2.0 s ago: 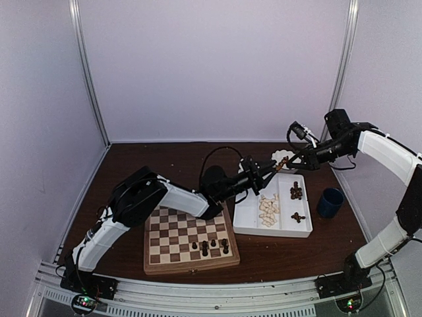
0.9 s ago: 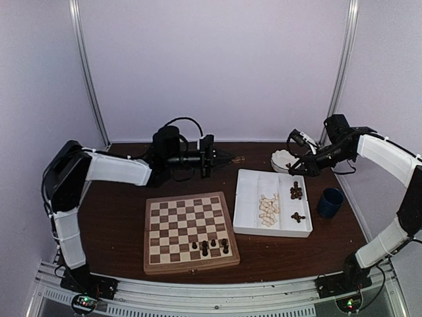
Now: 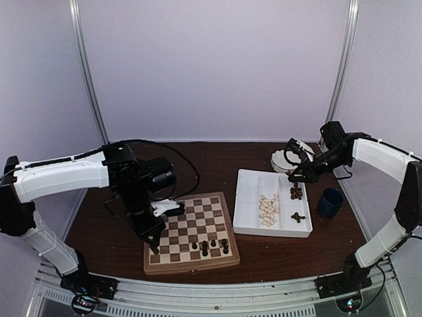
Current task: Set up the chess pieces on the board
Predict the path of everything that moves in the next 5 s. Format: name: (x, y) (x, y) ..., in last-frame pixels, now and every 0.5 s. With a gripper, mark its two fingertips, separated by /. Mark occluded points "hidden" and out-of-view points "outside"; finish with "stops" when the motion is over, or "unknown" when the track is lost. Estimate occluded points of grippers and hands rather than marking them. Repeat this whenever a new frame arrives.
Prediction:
dark brown chess piece: (156, 250) (162, 254) (164, 256) stops
dark brown chess piece: (289, 174) (289, 174) (289, 175) (289, 176) (289, 176) (289, 176) (276, 175) (268, 177) (266, 177) (266, 174) (266, 170)
robot's left gripper: (155, 245)/(156, 246) (162, 249)/(163, 250) (166, 252)/(167, 253) (166, 254)/(167, 255) (164, 252)/(167, 255) (168, 234)/(176, 242) (226, 179)/(236, 178) (256, 175)/(262, 169) (262, 177)/(267, 172) stops
robot's right gripper: (289, 179)/(291, 178) (289, 179)/(291, 178) (290, 180)/(291, 178) (290, 180)/(291, 179) (290, 180)/(291, 179) (290, 182)/(291, 180) (276, 180)/(276, 177) (270, 184)/(270, 182) (269, 185)/(269, 182) (269, 184)/(269, 181) (280, 162)/(282, 158)

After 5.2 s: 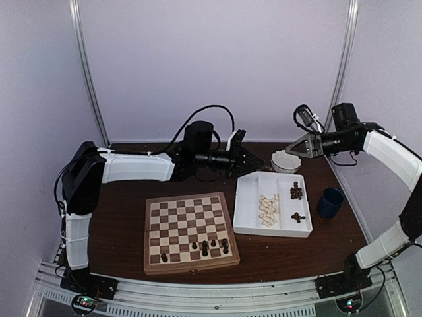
dark brown chess piece: (266, 168) (267, 160) (268, 152) (265, 151) (245, 179) (224, 207) (199, 237) (189, 253) (187, 255) (185, 255) (183, 255)
robot's left gripper: (262, 167)/(264, 165) (264, 146)/(265, 144) (264, 146)/(264, 143) (264, 146)/(265, 144) (262, 155)/(266, 138) (190, 138)/(209, 128) (122, 161)/(148, 158) (117, 160)/(144, 158) (118, 163)/(144, 162) (120, 168)/(146, 168) (121, 170)/(147, 170)
robot's right gripper: (286, 150)/(287, 151) (277, 150)/(276, 155) (275, 146)/(273, 150) (273, 147)/(272, 150) (274, 139)/(273, 140) (249, 184)/(249, 181) (205, 234)/(204, 231) (194, 252)/(193, 249) (191, 253)/(189, 250) (189, 253)/(188, 250) (187, 252)/(186, 249)

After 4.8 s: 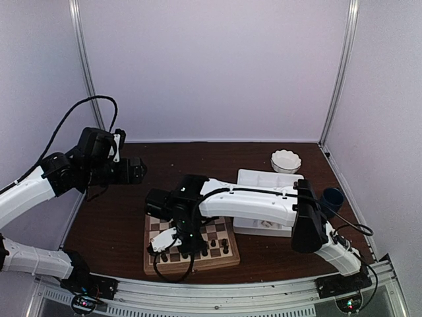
dark brown chess piece: (185, 255) (181, 254) (178, 255) stops
dark brown pawn: hidden hidden hidden hidden hidden (302, 217) (302, 217) (302, 217) (302, 215) (302, 212) (293, 197)
robot's left gripper: (120, 170)/(146, 169) (122, 171)/(147, 170) (122, 171)/(148, 170) (123, 172)/(149, 171) (125, 172)/(150, 172) (152, 167)/(171, 168) (172, 165)/(188, 165) (174, 165)/(189, 164) (174, 165)/(189, 164) (180, 164)/(193, 163) (208, 171)/(220, 173)
robot's right gripper: (189, 253)/(188, 249) (184, 253)/(183, 249) (182, 254)/(180, 250) (181, 258)/(178, 250) (192, 256)/(188, 245) (258, 202)/(258, 193) (291, 215)/(293, 210) (301, 217)/(302, 211) (302, 220)/(303, 214) (303, 214)/(304, 212) (293, 198)/(293, 196)

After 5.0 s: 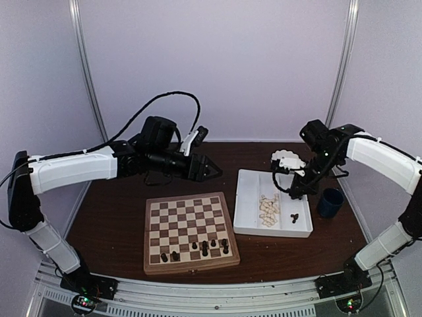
dark brown pawn: (292, 196) (273, 175) (253, 172) (249, 178) (249, 178) (249, 177) (244, 166) (243, 158) (245, 152) stops
robot's left gripper: (210, 172)/(222, 173) (223, 173)/(233, 172) (244, 161)/(252, 160) (244, 178)/(251, 175) (246, 181)/(251, 178) (248, 178)/(250, 177) (239, 165)/(240, 164) (239, 157)/(240, 155) (239, 150)/(240, 149) stops
robot's right gripper: (291, 195)/(292, 192) (274, 180)/(274, 178) (255, 178)/(255, 175) (252, 182)/(252, 178) (251, 185)/(251, 181) (251, 185)/(252, 180) (263, 165)/(266, 158) (254, 150)/(253, 157) (250, 149)/(248, 155) stops

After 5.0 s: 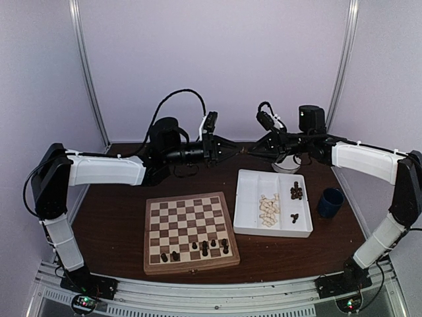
dark brown pawn: (245, 151) (240, 155) (228, 186) (197, 223) (185, 242) (184, 246) stops
robot's left gripper: (241, 149)/(241, 148) (232, 155)/(236, 151) (167, 166)/(177, 165) (136, 176)/(147, 174) (128, 178)/(140, 177) (129, 181)/(140, 180) (129, 183)/(140, 182) (130, 184)/(141, 184) (132, 185)/(143, 184) (145, 182)/(157, 182) (166, 165)/(177, 165)
robot's right gripper: (248, 151)/(247, 154) (249, 146)/(249, 147) (233, 188)/(233, 186) (195, 225)/(195, 222) (189, 244)/(188, 242) (188, 245)/(187, 243) (189, 245)/(188, 243) (188, 246)/(187, 242) (189, 249)/(187, 241) (215, 210)/(215, 200) (291, 201)/(292, 197)

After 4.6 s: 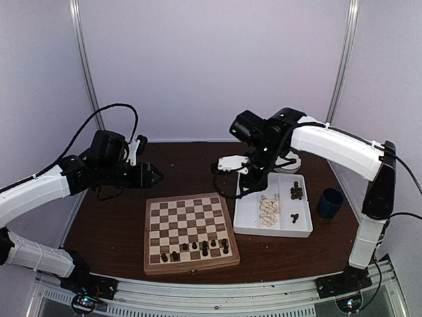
dark brown pawn: (295, 218) (295, 218) (295, 218) (294, 218) (293, 219) (290, 220) (288, 220) (286, 220) stops
robot's left gripper: (152, 177)/(163, 177) (169, 163)/(179, 163) (170, 163)/(180, 162) (171, 163)/(180, 162) (173, 162)/(182, 162) (173, 162)/(182, 162) (175, 161)/(184, 160) (176, 161)/(185, 160) (191, 169)/(201, 169) (196, 168)/(205, 169) (195, 168)/(205, 168)
robot's right gripper: (243, 195)/(243, 186) (298, 204)/(298, 201) (300, 215)/(300, 209) (298, 218)/(298, 213) (294, 221)/(294, 213) (288, 221)/(287, 214) (292, 223)/(292, 215) (292, 220)/(292, 217) (294, 214)/(295, 210) (289, 222)/(290, 217) (286, 219)/(287, 217)

